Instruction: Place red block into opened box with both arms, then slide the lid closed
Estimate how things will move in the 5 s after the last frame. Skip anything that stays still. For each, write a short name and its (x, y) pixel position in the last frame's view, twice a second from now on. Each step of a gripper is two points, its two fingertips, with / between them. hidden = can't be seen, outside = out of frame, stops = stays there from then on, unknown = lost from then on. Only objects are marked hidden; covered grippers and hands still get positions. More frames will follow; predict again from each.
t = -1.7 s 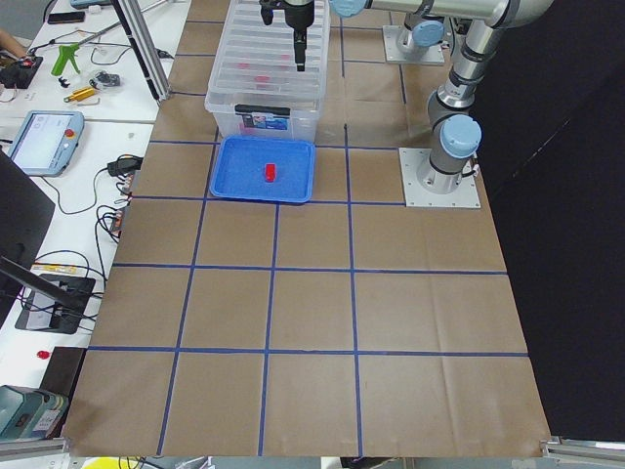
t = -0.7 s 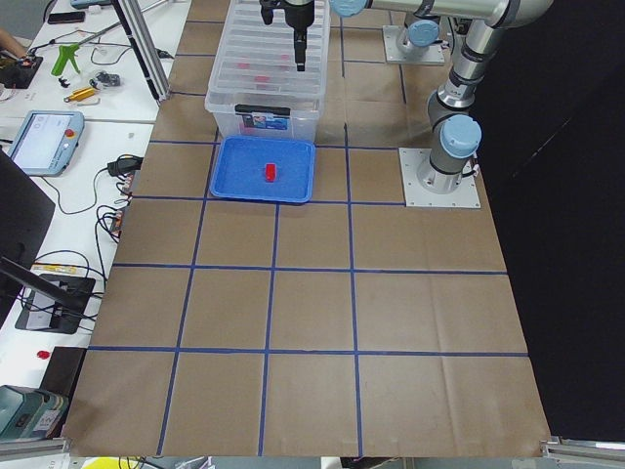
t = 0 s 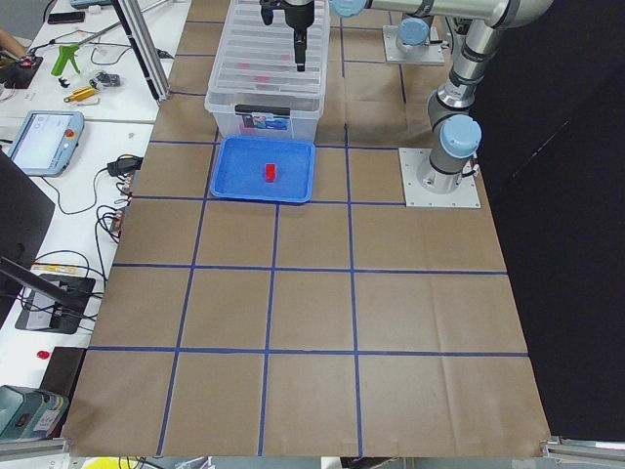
clear ribbed plastic lid: (272, 41) (274, 36) (275, 31) (276, 26) (277, 20) (278, 14) (279, 9) stops
robot's left gripper: (301, 71)/(302, 51) (300, 71)/(302, 51) (300, 72)/(301, 52) (300, 72)/(301, 52) (297, 74)/(303, 55) (288, 85)/(306, 68) (278, 99)/(307, 90) (273, 107)/(303, 105) (265, 128)/(293, 127) (259, 149)/(285, 149) (260, 164)/(285, 164)
robot's right gripper: outside (303, 1)/outside outside outside outside outside outside outside outside outside outside

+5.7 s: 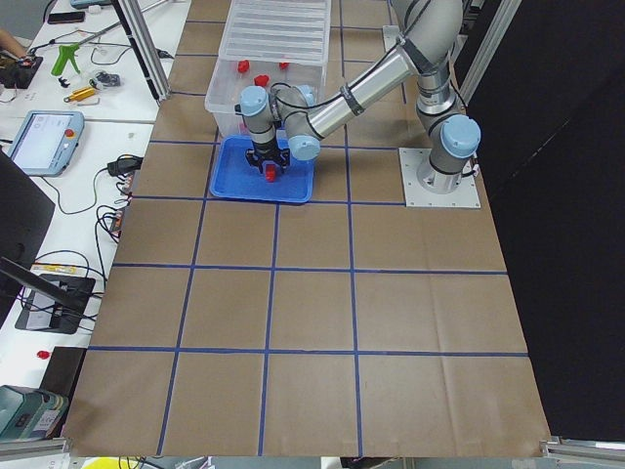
red block: (270, 173) (268, 170) (268, 160) (273, 133) (279, 107) (283, 85) hidden hidden hidden hidden hidden
robot's left gripper: (263, 171)/(283, 171) (267, 172)/(277, 172) (264, 159)/(273, 159) (272, 123)/(283, 123) (278, 86)/(288, 86) (279, 88)/(289, 88) (277, 111)/(286, 111) (277, 119)/(285, 119) (267, 110)/(288, 111) (269, 79)/(294, 78) (278, 65)/(304, 59)

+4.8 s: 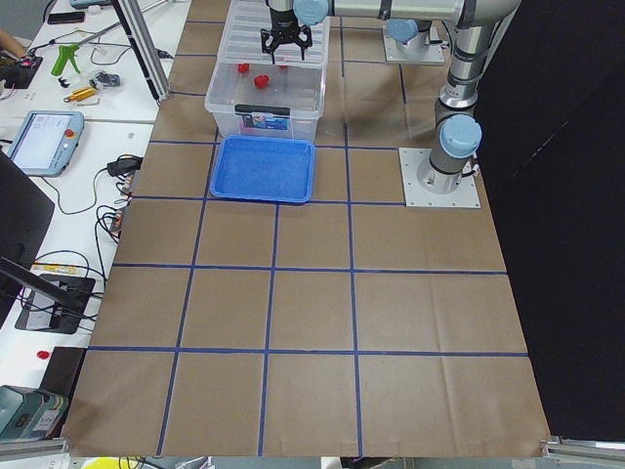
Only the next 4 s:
clear ribbed plastic lid: (278, 13) (276, 23) (274, 33) (272, 42) stops
robot's left gripper: (276, 65)/(302, 61) (280, 71)/(304, 61) (289, 75)/(302, 59) (294, 72)/(296, 54) (295, 70)/(294, 52) (294, 68)/(294, 50) stops
robot's right gripper: outside outside outside outside (296, 2)/outside outside outside outside outside

